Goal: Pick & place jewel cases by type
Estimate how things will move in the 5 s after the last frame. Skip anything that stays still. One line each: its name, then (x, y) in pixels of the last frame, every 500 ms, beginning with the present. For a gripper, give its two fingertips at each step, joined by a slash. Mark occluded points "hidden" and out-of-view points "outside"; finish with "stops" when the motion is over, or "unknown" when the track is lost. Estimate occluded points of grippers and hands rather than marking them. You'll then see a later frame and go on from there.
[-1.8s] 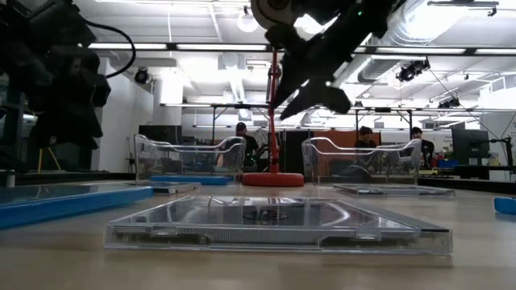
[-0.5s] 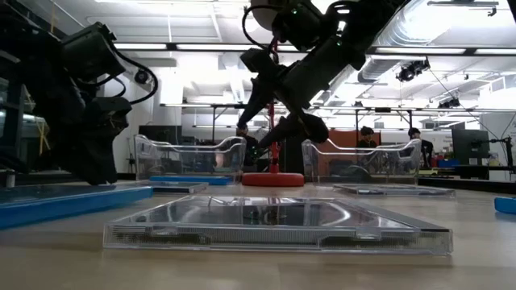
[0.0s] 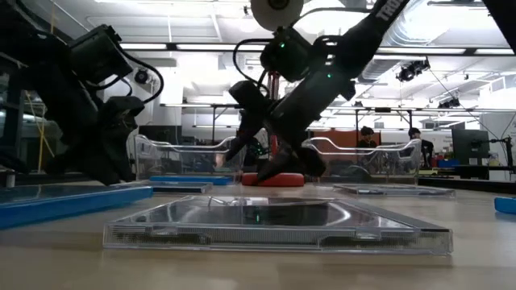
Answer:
clear jewel case with black tray: (173, 188) (189, 188) (191, 188) (193, 188) (194, 187) (191, 181) (189, 175) (190, 168) (190, 158) (190, 150) (192, 147)
robot's left gripper: (120, 191)/(129, 184) (140, 198)/(149, 189) (140, 197)/(149, 189) (149, 192)/(158, 183) (149, 192)/(158, 183) (146, 194)/(154, 186) (145, 195)/(153, 187) (151, 191)/(160, 183) (156, 187)/(164, 178) (160, 182)/(167, 173) (175, 167)/(180, 156)
robot's right gripper: (228, 159)/(250, 180) (235, 167)/(259, 187) (226, 180)/(249, 201) (222, 175)/(244, 196) (211, 172)/(230, 196) (206, 151)/(224, 177) (203, 134)/(218, 165) (194, 112)/(206, 145) (192, 97)/(200, 133) (189, 78)/(194, 114) (188, 73)/(192, 109)

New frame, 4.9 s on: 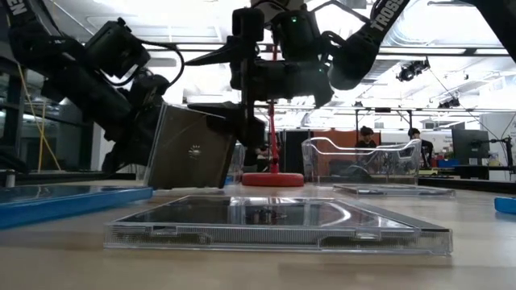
clear jewel case with black tray: (191, 147) (194, 147) (230, 180) (239, 188) stops
robot's left gripper: (173, 169)/(179, 158) (177, 163)/(182, 152) (180, 160)/(185, 149) (175, 168)/(181, 159) (178, 166)/(183, 157) (190, 152)/(192, 145) (188, 160)/(192, 152) (186, 160)/(188, 154) (194, 174)/(194, 167) (210, 177)/(210, 173) (197, 185)/(198, 184)
robot's right gripper: (188, 75)/(193, 111) (189, 74)/(193, 110) (190, 80)/(195, 114) (194, 91)/(200, 124) (208, 105)/(216, 136) (269, 124)/(287, 138) (282, 138)/(306, 150) (286, 144)/(316, 158) (273, 153)/(304, 170) (282, 156)/(314, 173) (282, 156)/(313, 172)

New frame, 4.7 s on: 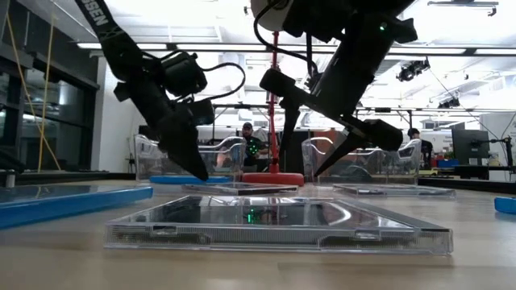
robot's left gripper: (206, 180)/(206, 177) (196, 186)/(197, 183) (192, 198)/(193, 194) (193, 197)/(194, 191) (196, 194)/(197, 187) (196, 196)/(196, 190) (197, 196)/(198, 190) (198, 196)/(198, 190) (199, 196)/(199, 191) (199, 196)/(199, 191) (196, 198)/(196, 194)
robot's right gripper: (282, 156)/(314, 172) (282, 156)/(312, 171) (277, 183)/(309, 198) (271, 182)/(303, 198) (263, 188)/(294, 205) (260, 188)/(291, 205) (266, 195)/(296, 212) (273, 201)/(305, 217) (264, 196)/(293, 214) (259, 179)/(287, 197) (256, 170)/(284, 189)

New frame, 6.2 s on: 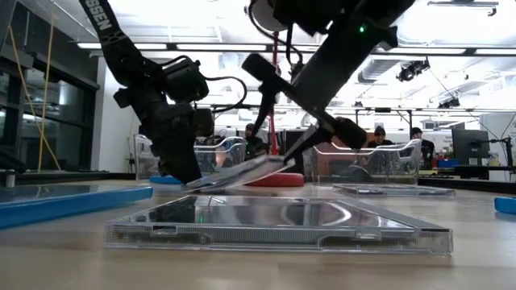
clear jewel case with black tray: (239, 173) (240, 151) (240, 149) (238, 148) (238, 148) (241, 148) (251, 146) (255, 141) (259, 135) (244, 72) hidden
robot's left gripper: (197, 196)/(198, 190) (209, 187)/(210, 179) (217, 181)/(218, 172) (217, 181)/(218, 172) (217, 181)/(218, 172) (217, 181)/(217, 173) (214, 182)/(214, 175) (201, 191)/(200, 184) (194, 142)/(192, 135) (172, 103)/(170, 97) (172, 100)/(171, 94)
robot's right gripper: (250, 134)/(276, 154) (238, 102)/(260, 125) (235, 102)/(256, 125) (241, 112)/(255, 126) (246, 117)/(256, 127) (253, 124)/(259, 129) (260, 131)/(262, 133) (262, 129)/(263, 130) (265, 124)/(267, 125) (253, 57)/(254, 58) outside

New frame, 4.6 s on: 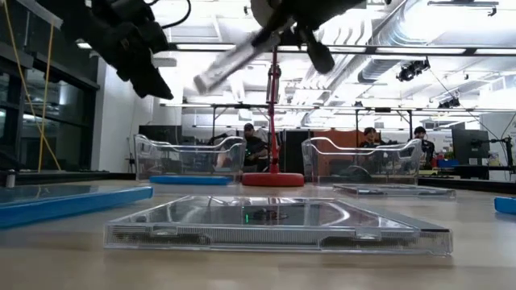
clear jewel case with black tray: (240, 56) hidden hidden hidden hidden hidden hidden hidden hidden hidden (378, 18)
robot's left gripper: (172, 98)/(170, 93) (172, 102)/(171, 96) (176, 101)/(177, 96) (181, 103)/(183, 97) (197, 110)/(199, 104) (201, 107)/(203, 101) stops
robot's right gripper: (252, 41)/(253, 43) outside outside outside outside outside outside outside outside outside (380, 2)/(380, 2)

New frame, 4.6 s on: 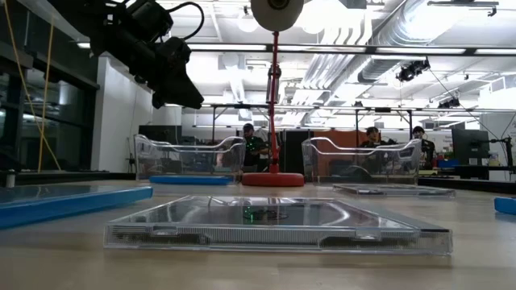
clear jewel case with black tray: hidden (381, 29) (388, 81) (361, 111) (345, 134) (333, 149) (332, 151) (333, 153) (334, 154) (342, 154) (349, 155)
robot's right gripper: outside (386, 15)/(386, 15) (382, 62)/(382, 62) (357, 91)/(358, 91) (343, 114)/(343, 114) (330, 130)/(330, 130) (326, 132)/(327, 132) (327, 138)/(331, 138) (342, 143)/(347, 142) (349, 137)/(354, 137) (347, 140)/(359, 139)

